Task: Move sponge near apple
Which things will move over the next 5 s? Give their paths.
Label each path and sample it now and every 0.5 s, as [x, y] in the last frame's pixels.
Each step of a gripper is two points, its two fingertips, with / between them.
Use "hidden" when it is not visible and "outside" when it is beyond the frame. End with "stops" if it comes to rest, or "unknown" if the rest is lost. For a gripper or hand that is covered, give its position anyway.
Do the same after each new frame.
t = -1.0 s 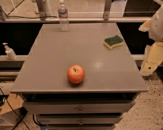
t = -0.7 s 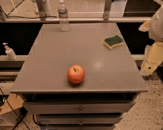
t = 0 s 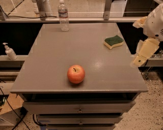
green and yellow sponge: [114, 42] [114, 42] [114, 42] [114, 42] [114, 42] [114, 42] [114, 42] [114, 42] [114, 42] [113, 41] [113, 38]
white gripper with yellow fingers: [132, 66]/[133, 25] [124, 59]/[129, 22] [121, 56]/[128, 23] [115, 51]/[126, 25] [111, 49]/[125, 27] [109, 48]/[124, 29] [107, 47]/[121, 31] [105, 45]/[118, 33] [102, 44]/[115, 36] [103, 43]/[112, 36] [104, 40]/[112, 32]

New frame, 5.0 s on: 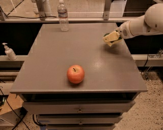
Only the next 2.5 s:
green and yellow sponge: [113, 38] [111, 34] [108, 35] [106, 39] [103, 47] [101, 57]
white gripper with yellow fingers: [104, 40]/[112, 32] [102, 36]/[111, 25] [100, 39]/[109, 26] [99, 44]/[105, 29] [97, 55]/[100, 37] [96, 66]/[96, 47]

